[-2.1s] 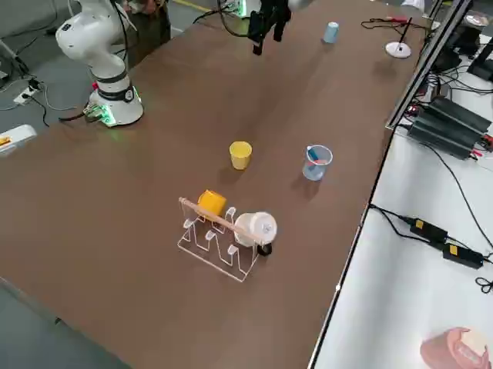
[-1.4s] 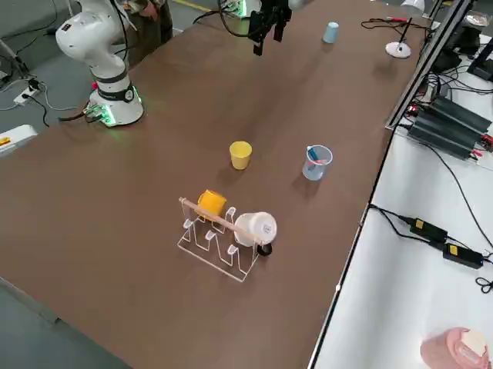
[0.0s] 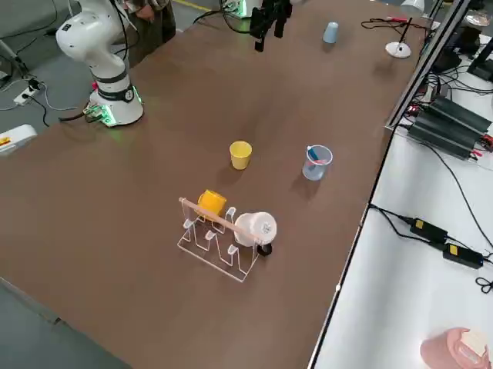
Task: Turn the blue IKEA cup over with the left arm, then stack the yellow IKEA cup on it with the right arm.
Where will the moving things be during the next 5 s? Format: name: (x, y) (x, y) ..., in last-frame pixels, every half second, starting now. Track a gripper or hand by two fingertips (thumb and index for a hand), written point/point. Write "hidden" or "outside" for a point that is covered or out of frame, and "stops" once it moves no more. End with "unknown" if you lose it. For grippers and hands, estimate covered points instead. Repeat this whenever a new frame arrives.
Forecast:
light blue plastic cup: (330, 32) (330, 32) (330, 32) (330, 32) (330, 32) (330, 32) (331, 32) (337, 26) (345, 19) (352, 12) (355, 5)
robot's left gripper: outside outside/(353, 7) (330, 22)/(344, 27) (327, 26)/(341, 31) (325, 30)/(339, 35) (325, 32)/(339, 37) (324, 34)/(338, 39) (325, 35)/(336, 39) (330, 33)/(340, 36) (345, 14)/(356, 18) (350, 7)/(362, 12)
robot's right gripper: (259, 49)/(277, 37) (252, 49)/(270, 37) (241, 85)/(257, 70) (239, 127)/(255, 111) (231, 151)/(246, 135) (226, 157)/(240, 142) (226, 161)/(240, 146) (228, 165)/(242, 150) (229, 170)/(242, 156) (234, 167)/(237, 164) (240, 158)/(241, 158)

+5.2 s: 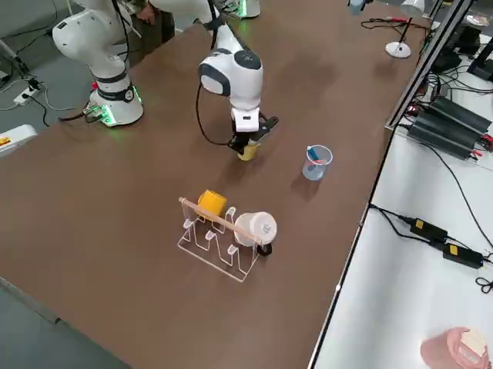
light blue plastic cup: (356, 3) (337, 15) (318, 27) (301, 40) (291, 54) (289, 58) (287, 63) (284, 67) (281, 71) stops
yellow plastic cup: (248, 147) (251, 137) (255, 127) (257, 119) (258, 119) (258, 120) (258, 120) (258, 121) (257, 121) (257, 121) (264, 115)
human hand: (154, 16)/(153, 24) (153, 16)/(152, 24) (152, 16)/(151, 23) (152, 15)/(150, 23) (152, 15)/(151, 23) (151, 15)/(150, 23) (151, 15)/(150, 24) (151, 16)/(149, 24) (151, 16)/(149, 24) (149, 16)/(148, 24) (143, 16)/(141, 24)
robot's left gripper: (349, 4)/(361, 9) (336, 8)/(348, 11) (313, 23)/(324, 27) (301, 39)/(308, 46) (294, 52)/(299, 60) (290, 55)/(295, 63) (286, 59)/(292, 67) (285, 59)/(291, 67) (283, 63)/(289, 70) (279, 64)/(286, 71) (282, 56)/(290, 62)
robot's right gripper: (242, 152)/(242, 152) (248, 137)/(248, 136) (252, 131)/(252, 131) (253, 125)/(254, 124) (254, 126)/(254, 125) (254, 126)/(254, 126) (254, 128)/(254, 127) (253, 128)/(254, 127) (253, 128)/(254, 127) (253, 128)/(254, 127) (258, 122)/(259, 121)

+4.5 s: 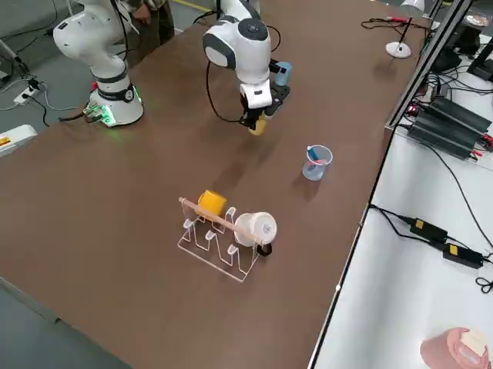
yellow plastic cup: (257, 121) (264, 115) (280, 99) (295, 83) (298, 67) (293, 51) (291, 54) (288, 57) (285, 60) (284, 64) (283, 67)
robot's left gripper: (279, 64)/(286, 71) (282, 56)/(290, 62) (289, 39)/(297, 45) (316, 17)/(327, 17) outside outside outside outside outside outside outside
robot's right gripper: (253, 128)/(254, 127) (258, 122)/(259, 121) (277, 99)/(277, 98) (291, 89)/(292, 88) (294, 66)/(295, 65) (287, 56)/(288, 56) (285, 59)/(286, 59) (282, 58)/(283, 57) (280, 63)/(280, 63) stops

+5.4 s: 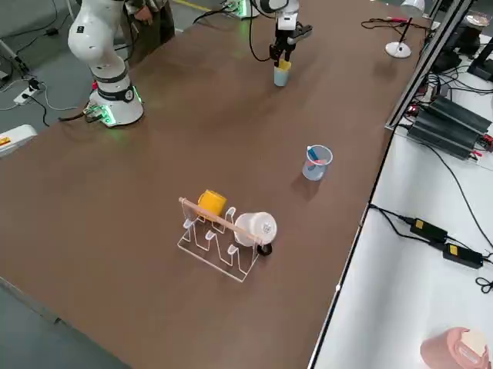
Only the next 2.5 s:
robot's right gripper: (277, 66)/(286, 61) (286, 75)/(301, 66) (292, 99)/(304, 87) (279, 133)/(290, 118) (257, 106)/(274, 91) (251, 94)/(270, 79)

